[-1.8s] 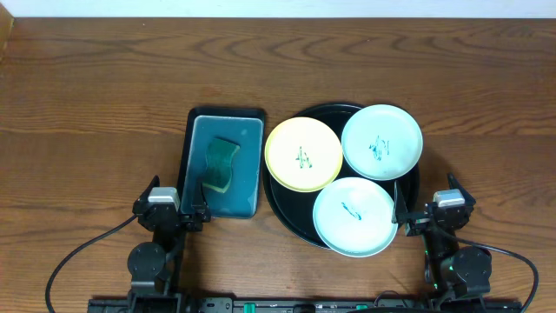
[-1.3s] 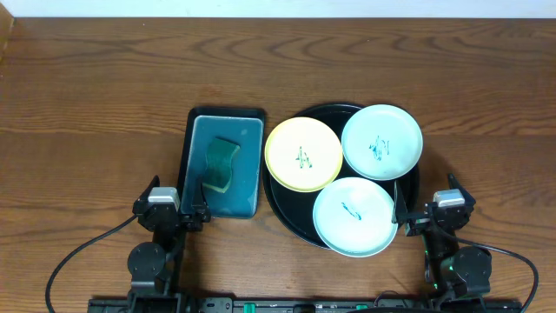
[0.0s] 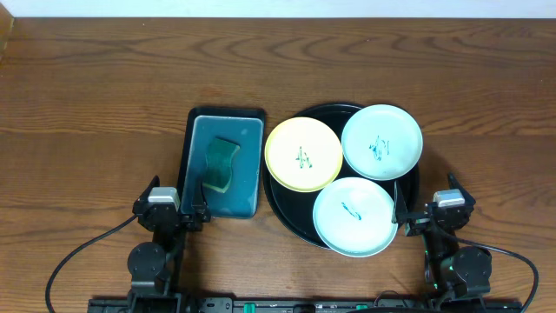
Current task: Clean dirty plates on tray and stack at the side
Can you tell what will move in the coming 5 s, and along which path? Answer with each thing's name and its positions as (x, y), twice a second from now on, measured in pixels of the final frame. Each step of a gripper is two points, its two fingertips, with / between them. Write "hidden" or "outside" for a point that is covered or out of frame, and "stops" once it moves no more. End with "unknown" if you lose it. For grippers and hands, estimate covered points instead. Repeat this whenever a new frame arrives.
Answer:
robot's left gripper: (159, 179)/(198, 178) (159, 179)/(198, 178) (159, 179)/(198, 178) (159, 179)/(198, 178) (163, 182)/(199, 179) (163, 177)/(200, 172) (177, 185)/(212, 180) stops
robot's right gripper: (397, 182)/(445, 175) (397, 182)/(445, 175) (397, 182)/(445, 175) (397, 182)/(445, 175) (397, 182)/(445, 175) (397, 182)/(445, 175) (397, 182)/(445, 175) (397, 182)/(445, 175) (397, 182)/(445, 175) (397, 181)/(445, 175) (396, 189)/(440, 188)

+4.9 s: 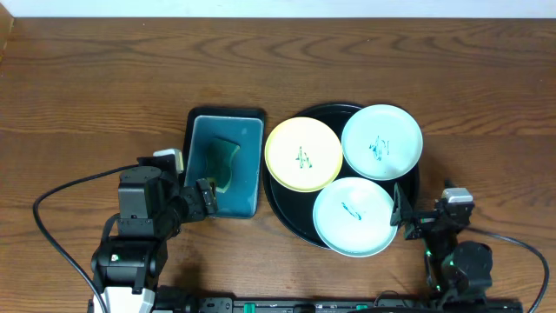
robot's left gripper: (178, 187)/(213, 181) (178, 187)/(213, 181) (178, 187)/(213, 181) (177, 183)/(213, 177) (183, 150)/(219, 146) (198, 156)/(227, 154) (207, 167)/(233, 167) (209, 166)/(233, 165) (212, 164)/(230, 164) (218, 165)/(226, 165) (220, 167)/(223, 167)
robot's right gripper: (396, 185)/(441, 183) (392, 187)/(435, 187) (383, 181)/(425, 182) (378, 183)/(420, 184) stops

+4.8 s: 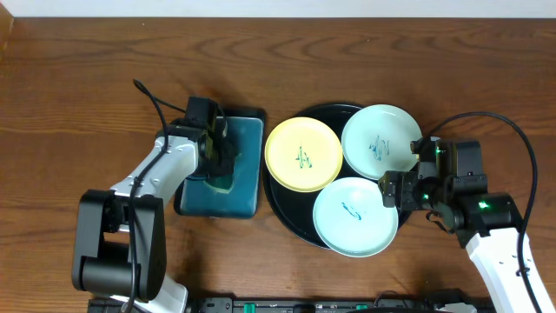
green and yellow sponge: (222, 165) (222, 165) (222, 165) (222, 165) (222, 165) (221, 169) (217, 156) (217, 149) (217, 121) (216, 113) (216, 115)
yellow plate: (303, 154) (303, 154) (303, 154) (303, 154) (302, 144) (302, 143) (302, 140) stops
light blue plate: (355, 217) (355, 217) (355, 217) (355, 217) (349, 210) (349, 209) (346, 206) stops
robot's left gripper: (220, 167)/(223, 167) (220, 167)/(223, 167) (220, 167)/(223, 167) (220, 167)/(223, 167) (220, 168)/(223, 168) (219, 173)/(221, 173) (213, 155)/(216, 155) (213, 154)/(216, 154) (215, 117)/(218, 117) stops
robot's right gripper: (379, 183)/(418, 184) (382, 184)/(414, 184) (384, 195)/(401, 197) (384, 202)/(394, 203) (387, 205)/(387, 205) (387, 205)/(387, 205) (384, 204)/(384, 204) stops

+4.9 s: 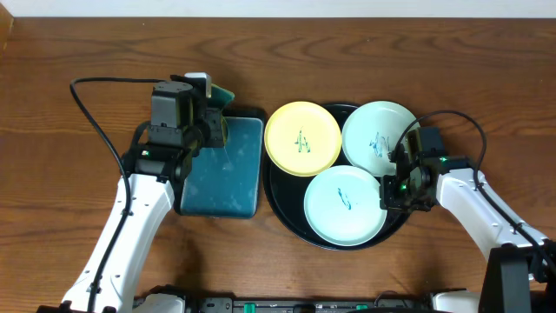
green and yellow sponge: (216, 115) (216, 115) (216, 115) (216, 122) (216, 131) (218, 147) (228, 162) (271, 175) (315, 187) (348, 196) (339, 193)
robot's left gripper: (212, 114)/(215, 114) (212, 114)/(215, 114) (212, 115)/(215, 114) (212, 118)/(215, 118) (212, 136)/(215, 136) (217, 157)/(219, 157) (223, 162)/(226, 161) (299, 163)/(301, 164) (341, 189)/(343, 190) (348, 200)/(350, 201) (327, 192)/(329, 193)
robot's right gripper: (384, 202)/(384, 202) (383, 201)/(383, 201) (382, 201)/(382, 201) (382, 201)/(382, 201) (382, 201)/(382, 201) (382, 201)/(382, 201) (382, 201)/(382, 201) (382, 199)/(382, 199) (382, 203)/(382, 203) (378, 209)/(378, 209) (374, 212)/(374, 212)

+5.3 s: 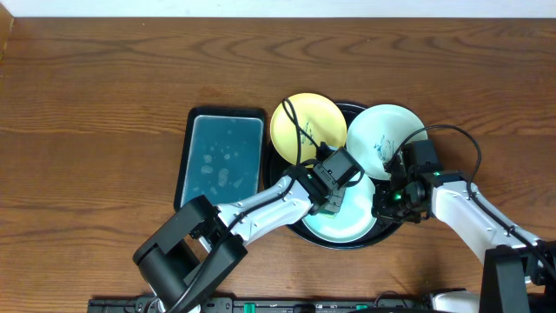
green and yellow sponge: (336, 191) (338, 193) (339, 196) (321, 188) (347, 204) (340, 199) (323, 189) (337, 201) (330, 195) (294, 172) (244, 149)
robot's left gripper: (323, 190)/(325, 191) (352, 205)/(354, 206) (342, 205)/(344, 206) (316, 190)/(318, 191) (349, 207)/(351, 208) (339, 201)/(341, 201) (316, 189)/(318, 190) (349, 212)/(352, 213) (324, 191)/(326, 191) (308, 165)/(310, 166) (240, 142)/(243, 142)

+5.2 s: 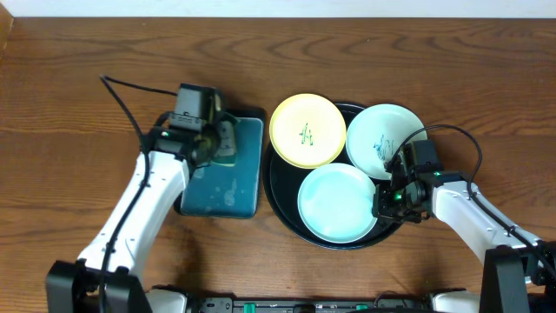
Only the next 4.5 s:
green and yellow sponge: (223, 139) (224, 152) (224, 163) (222, 164) (219, 165) stops
robot's left gripper: (219, 139)/(221, 139) (222, 163)/(224, 162) (219, 164)/(229, 163) (214, 164)/(231, 162) (208, 165)/(231, 163) (213, 178)/(225, 176) (218, 178)/(221, 178) (208, 174)/(228, 172) (213, 153)/(230, 152) (221, 157)/(225, 157)

